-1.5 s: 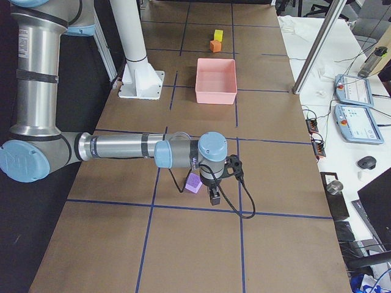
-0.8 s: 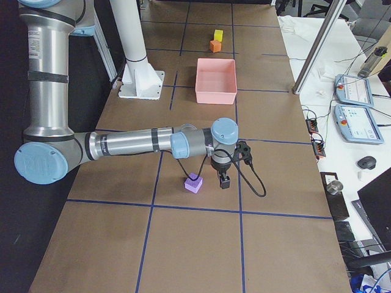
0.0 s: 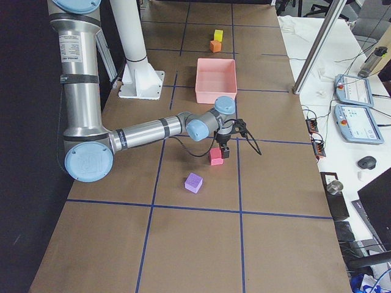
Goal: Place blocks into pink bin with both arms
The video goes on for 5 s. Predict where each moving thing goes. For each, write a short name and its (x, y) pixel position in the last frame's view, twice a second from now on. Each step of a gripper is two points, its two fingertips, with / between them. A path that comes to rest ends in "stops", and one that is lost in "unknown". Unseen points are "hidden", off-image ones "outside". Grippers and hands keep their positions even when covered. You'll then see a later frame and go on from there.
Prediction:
red block: (216, 156) (216, 156) (216, 156) (220, 143) (226, 118) (225, 95) (217, 89) (215, 87) (217, 88) (219, 89) hidden
robot's left gripper: outside outside outside outside outside outside outside (224, 4)/(221, 10) (223, 19)/(222, 24) (221, 27)/(220, 33) (220, 32)/(219, 37)
robot's right gripper: (219, 143)/(224, 158) (213, 148)/(218, 162) (214, 150)/(219, 163) (218, 142)/(221, 151) (227, 114)/(228, 123) (227, 85)/(226, 93) (218, 67)/(216, 75) (220, 64)/(217, 75) (232, 76)/(232, 87) (237, 98)/(241, 111) (234, 111)/(240, 125)

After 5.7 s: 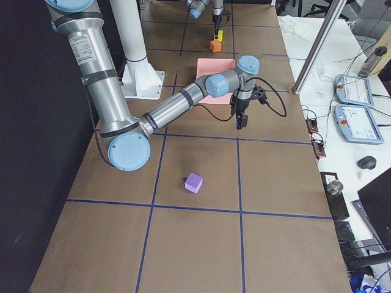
purple block: (194, 183) (194, 183) (194, 183) (194, 183) (194, 183) (194, 183) (194, 183) (192, 185) (195, 180) (205, 160) (212, 137)
yellow block: (218, 35) (217, 40) (217, 45) (216, 49) (210, 81) stops
robot's left gripper: (218, 35)/(217, 39) (227, 27)/(226, 30) (231, 26)/(230, 30) (217, 48)/(217, 53) (212, 55)/(211, 62) (211, 55)/(210, 63) (211, 56)/(210, 63) (211, 56)/(210, 63) (211, 56)/(210, 63) (213, 51)/(210, 59) (222, 40)/(216, 47)
robot's right gripper: (233, 115)/(239, 129) (228, 122)/(234, 137) (216, 142)/(222, 158) (200, 162)/(204, 179) (198, 167)/(195, 185) (203, 168)/(197, 185) (199, 172)/(192, 188) (194, 179)/(188, 194) (193, 180)/(189, 191) (204, 162)/(201, 172) (219, 131)/(217, 140)

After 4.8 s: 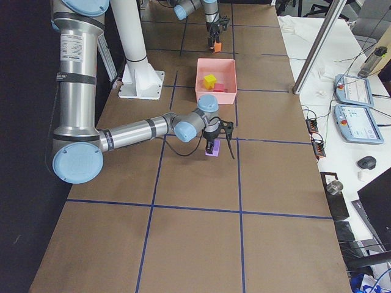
purple block: (213, 147) (212, 118) (211, 89) (206, 84) (204, 87) stops
robot's left gripper: (218, 44)/(214, 52) (225, 34)/(219, 41) (224, 30)/(219, 37) (223, 30)/(219, 37) (218, 30)/(218, 37) (213, 36)/(216, 42) (212, 39)/(215, 45) (212, 43)/(216, 50) (212, 45)/(215, 50) (216, 42)/(218, 45) (219, 46)/(221, 48)
robot's right gripper: (213, 143)/(212, 152) (225, 106)/(224, 114) (217, 80)/(214, 86) (208, 70)/(205, 79) (214, 72)/(212, 82) (217, 76)/(214, 86) (216, 77)/(214, 88) (216, 77)/(214, 88) (217, 77)/(215, 88) (218, 78)/(217, 89) (219, 88)/(221, 99)

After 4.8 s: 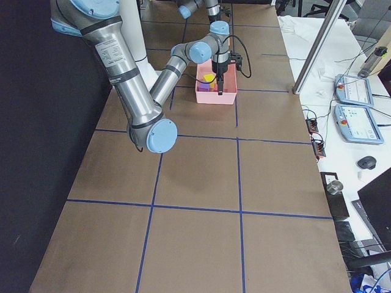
robot's left gripper: (220, 43)/(221, 45) (215, 51)/(216, 54) (216, 43)/(214, 50) (223, 30)/(219, 37) (230, 6)/(224, 11) outside outside outside stops
robot's right gripper: (220, 84)/(220, 95) (219, 95)/(221, 106) (216, 103)/(220, 115) (215, 122)/(221, 135) (199, 153)/(206, 172) (187, 175)/(191, 196) (187, 178)/(190, 200) (184, 180)/(187, 201) stops

